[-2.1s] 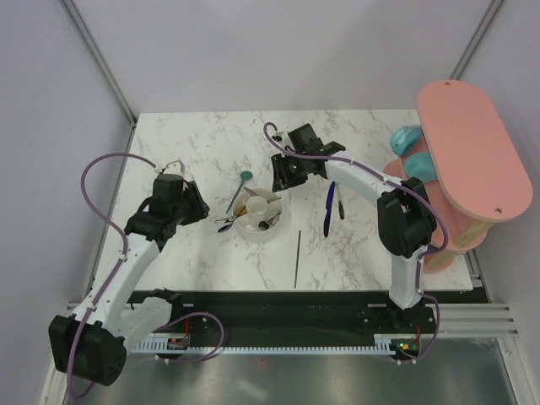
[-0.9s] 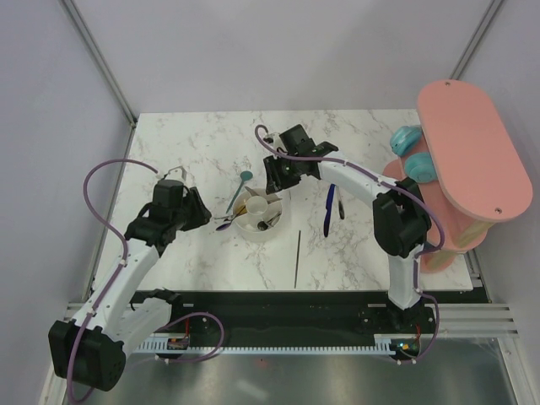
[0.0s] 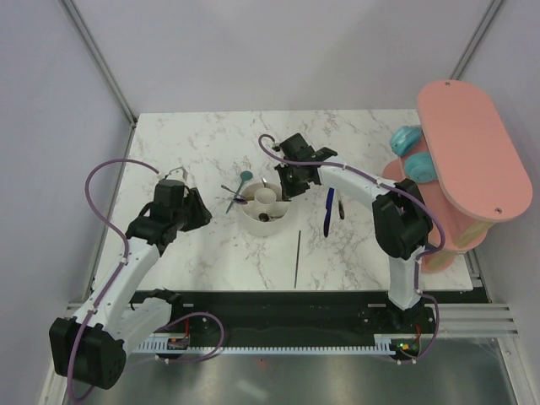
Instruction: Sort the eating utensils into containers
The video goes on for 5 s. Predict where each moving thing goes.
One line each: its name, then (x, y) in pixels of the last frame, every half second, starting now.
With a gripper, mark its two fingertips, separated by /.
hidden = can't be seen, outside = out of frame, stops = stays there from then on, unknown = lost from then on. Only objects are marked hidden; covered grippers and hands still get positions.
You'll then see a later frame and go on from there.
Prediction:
white round utensil caddy: (265, 209) (272, 205) (264, 195) (273, 194) stops
robot's left gripper: (200, 218)/(210, 215) (202, 220)/(212, 217) (202, 221)/(211, 218) (201, 220)/(211, 217) (200, 220)/(210, 217) (202, 209)/(213, 206) (220, 188)/(230, 187) (231, 186)/(241, 186) (232, 191)/(241, 191) (234, 190)/(241, 191) (239, 183)/(242, 183)
robot's right gripper: (285, 197)/(285, 197) (295, 198)/(295, 198) (286, 195)/(286, 195) (300, 195)/(300, 195) (287, 196)/(293, 198) (301, 184)/(314, 190) (355, 186)/(367, 194) (360, 195)/(371, 203) (357, 195)/(369, 203) (356, 197)/(368, 205) (358, 204)/(369, 211)

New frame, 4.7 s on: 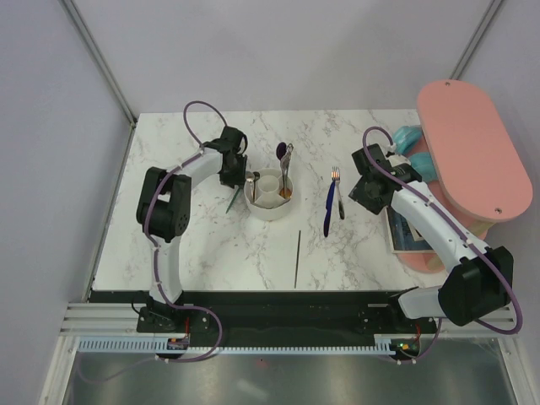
teal spoon: (238, 191) (236, 193) (233, 188) (254, 173) (285, 166) (288, 161) (283, 176) (281, 175) (278, 173) stops
robot's left gripper: (235, 187)/(243, 188) (241, 183)/(241, 183) (234, 185)/(234, 185) (236, 159)/(236, 159) (290, 157)/(290, 157) (294, 150)/(294, 150) (285, 175)/(285, 175) (280, 172)/(287, 175) (271, 162)/(280, 165) (233, 164)/(244, 165) (217, 189)/(228, 188)
robot's right gripper: (357, 199)/(368, 207) (358, 205)/(369, 213) (350, 203)/(361, 210) (345, 204)/(356, 211) (344, 205)/(354, 212) (344, 209)/(354, 215) (342, 213)/(353, 218) (342, 214)/(352, 219) (340, 210)/(351, 216) (335, 196)/(345, 198) (332, 192)/(342, 193)

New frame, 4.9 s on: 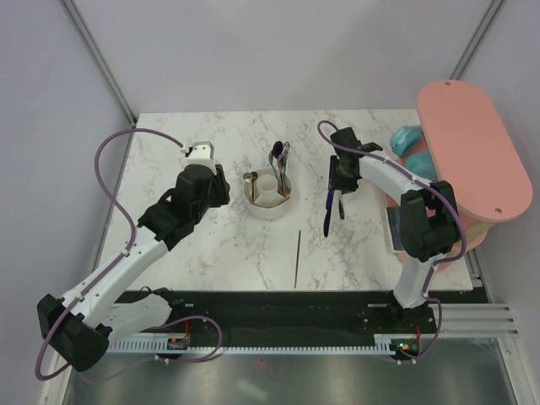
robot's left gripper: (218, 186)/(228, 185) (214, 195)/(223, 194) (222, 199)/(231, 197) (233, 198)/(244, 196) (244, 197)/(255, 196) (249, 199)/(258, 199) (250, 203)/(258, 202) (254, 203)/(255, 203) (255, 203)/(255, 203) (257, 193)/(257, 193) (258, 189)/(258, 189)
robot's right gripper: (332, 191)/(342, 192) (332, 195)/(343, 196) (324, 194)/(335, 195) (323, 193)/(334, 196) (322, 198)/(333, 201) (321, 199)/(331, 202) (322, 199)/(333, 202) (326, 202)/(336, 206) (326, 202)/(336, 206) (329, 209)/(340, 213) (336, 204)/(347, 209)

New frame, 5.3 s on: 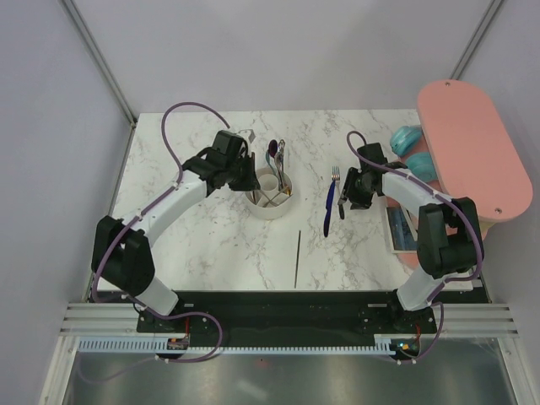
teal spoon: (273, 171) (271, 170) (270, 170) hidden hidden hidden hidden (261, 170) stops
robot's left gripper: (259, 187)/(259, 187) (266, 187)/(266, 187) (273, 194)/(278, 194) (267, 186)/(274, 187) (261, 197)/(268, 197) (258, 201)/(266, 201) (257, 202)/(264, 203) (253, 195)/(260, 196) (250, 193)/(257, 193) (245, 188)/(253, 188) (240, 188)/(247, 188)
robot's right gripper: (339, 203)/(350, 207) (341, 204)/(353, 208) (343, 204)/(354, 208) (343, 199)/(354, 202) (339, 188)/(350, 191) (337, 185)/(349, 187) (337, 185)/(349, 188) (337, 186)/(347, 187) (339, 186)/(347, 187) (332, 185)/(337, 185) (334, 186)/(334, 186)

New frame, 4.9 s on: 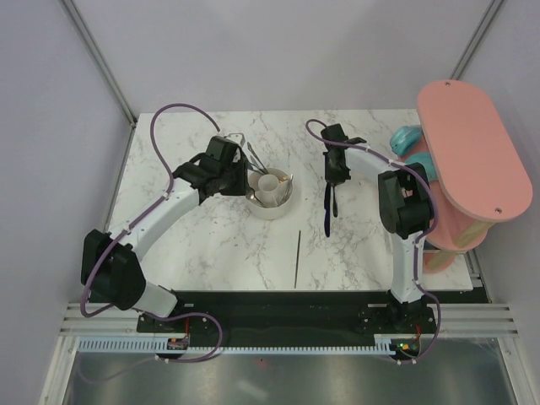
silver fork: (334, 191) (336, 198) (340, 212) (341, 218) (342, 220) (341, 218) (340, 217) (337, 212) (325, 189) (312, 170) (295, 169)
robot's right gripper: (334, 186)/(334, 186) (336, 191)/(336, 191) (340, 204)/(340, 204) (340, 209)/(340, 209) (340, 215)/(344, 215) (338, 217)/(344, 217) (339, 217)/(339, 217) (338, 208)/(338, 208) (330, 198)/(330, 198) (310, 166)/(310, 166) (285, 156)/(285, 156)

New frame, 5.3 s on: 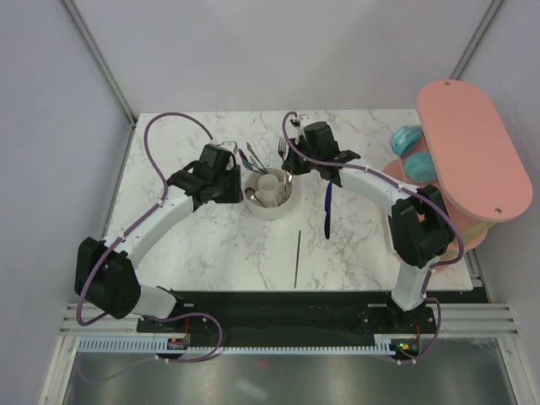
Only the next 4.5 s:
dark blue knife: (327, 210) (327, 210) (327, 210) (327, 210) (327, 210) (327, 210) (330, 211) (336, 211) stops
robot's left gripper: (235, 197)/(242, 197) (235, 197)/(242, 197) (235, 197)/(242, 197) (232, 196)/(241, 196) (226, 192)/(237, 191) (222, 198)/(233, 197) (222, 197)/(233, 196) (222, 198)/(233, 196) (223, 198)/(234, 197) (230, 199)/(240, 198)
robot's right gripper: (284, 166)/(284, 166) (282, 177)/(284, 177) (284, 183)/(288, 183) (299, 168)/(309, 167) (323, 203)/(336, 203) (324, 209)/(338, 209) (325, 212)/(334, 212) (331, 212)/(331, 212) (326, 209)/(326, 209) (320, 207)/(328, 207)

